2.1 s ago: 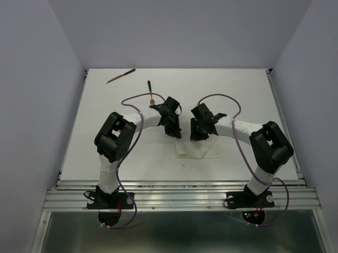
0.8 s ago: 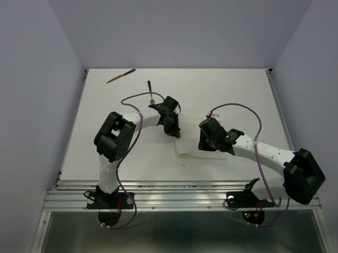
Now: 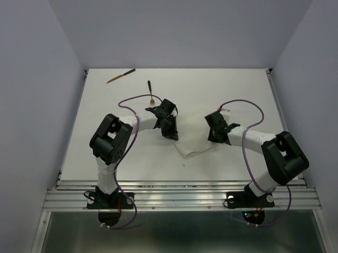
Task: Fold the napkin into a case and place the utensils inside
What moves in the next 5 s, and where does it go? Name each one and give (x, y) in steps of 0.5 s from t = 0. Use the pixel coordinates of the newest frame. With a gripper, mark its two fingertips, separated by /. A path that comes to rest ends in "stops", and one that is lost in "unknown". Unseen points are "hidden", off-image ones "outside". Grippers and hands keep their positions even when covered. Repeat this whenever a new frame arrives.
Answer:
robot's left gripper: (177, 139)/(178, 139) (173, 132)/(174, 132) stops
robot's right gripper: (212, 137)/(215, 138) (200, 128)/(212, 131) (193, 147)/(202, 154) (189, 142)/(195, 151) (186, 141)/(192, 151) (182, 143)/(188, 152) (178, 145)/(186, 152) (176, 145)/(183, 152) (173, 153)/(180, 156) (177, 158)/(185, 157) (179, 153)/(187, 154)

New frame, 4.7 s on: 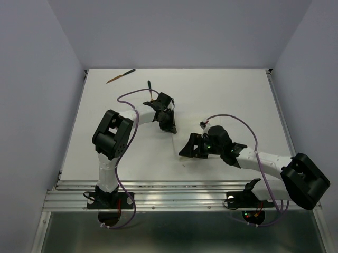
robot's left gripper: (176, 132)/(176, 132) (176, 132)/(176, 132) (176, 132)/(176, 132) (176, 132)/(176, 132) (176, 132)/(176, 132) (171, 133)/(172, 133) (170, 148)/(170, 148) stops
robot's right gripper: (178, 154)/(188, 155) (176, 157)/(185, 158) (172, 157)/(182, 159) (165, 157)/(175, 158) (169, 163)/(180, 162) (193, 146)/(197, 147) (206, 133)/(208, 133) (214, 128)/(220, 130) (214, 120)/(221, 121) (213, 119)/(220, 119) (214, 121)/(215, 121)

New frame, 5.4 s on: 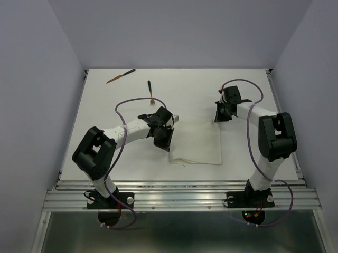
robot's left gripper: (169, 150)/(169, 150) (170, 151)/(170, 151) (175, 152)/(175, 152) (175, 158)/(175, 158) (176, 158)/(176, 158) (177, 158)/(177, 158) (175, 155)/(175, 155) (177, 155)/(177, 155) (175, 161)/(175, 161) (173, 160)/(173, 160) (172, 160)/(172, 160)
robot's right gripper: (215, 121)/(215, 121) (213, 114)/(213, 114) (213, 113)/(213, 113) (212, 113)/(212, 113) (211, 109)/(211, 109) (210, 109)/(210, 109) (209, 107)/(217, 108) (210, 142)/(210, 142) stops

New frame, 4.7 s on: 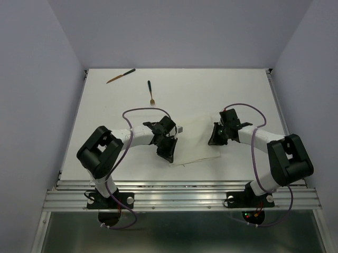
robot's left gripper: (173, 162)/(173, 162) (172, 160)/(172, 160) (172, 164)/(172, 164) (171, 147)/(171, 147) (165, 128)/(165, 128) (165, 126)/(165, 126) (164, 123)/(164, 123) stops
robot's right gripper: (209, 143)/(209, 143) (211, 141)/(211, 141) (212, 144)/(212, 144) (212, 153)/(212, 153) (213, 147)/(216, 148) (212, 151)/(220, 153) (213, 155)/(215, 156) (215, 154)/(216, 154) (214, 151)/(215, 151) stops

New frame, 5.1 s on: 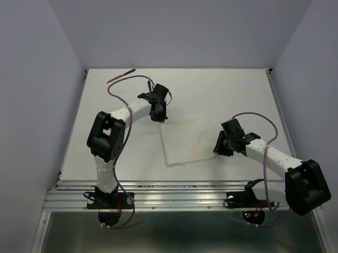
robot's left gripper: (163, 122)/(163, 122) (163, 122)/(163, 122) (163, 123)/(163, 123) (163, 123)/(163, 123) (163, 123)/(163, 123) (163, 123)/(163, 123) (163, 123)/(163, 123) (163, 129)/(163, 129) (169, 156)/(169, 156) (169, 162)/(169, 162) (168, 162)/(168, 162)
robot's right gripper: (214, 151)/(218, 152) (216, 152)/(216, 152) (214, 149)/(214, 149) (205, 144)/(205, 144) (200, 140)/(200, 140) (194, 138)/(198, 138) (207, 139)/(212, 141) (214, 155)/(220, 157) (215, 154)/(220, 156) (216, 154)/(221, 156) (215, 153)/(218, 155)

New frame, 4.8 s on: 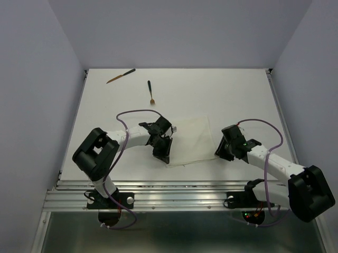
robot's left gripper: (169, 162)/(169, 162) (168, 162)/(168, 162) (169, 162)/(169, 162) (169, 162)/(169, 162) (170, 159)/(170, 159) (170, 158)/(170, 158) (178, 146)/(182, 146) (194, 143)/(202, 146) (203, 145)/(203, 145) stops
robot's right gripper: (215, 153)/(219, 155) (215, 154)/(218, 156) (216, 156)/(218, 157) (216, 156)/(216, 156) (215, 148)/(215, 148) (213, 147)/(213, 147) (207, 142)/(207, 142) (206, 141)/(206, 141) (206, 140)/(207, 141) (208, 141)/(213, 143) (206, 140)/(212, 143)

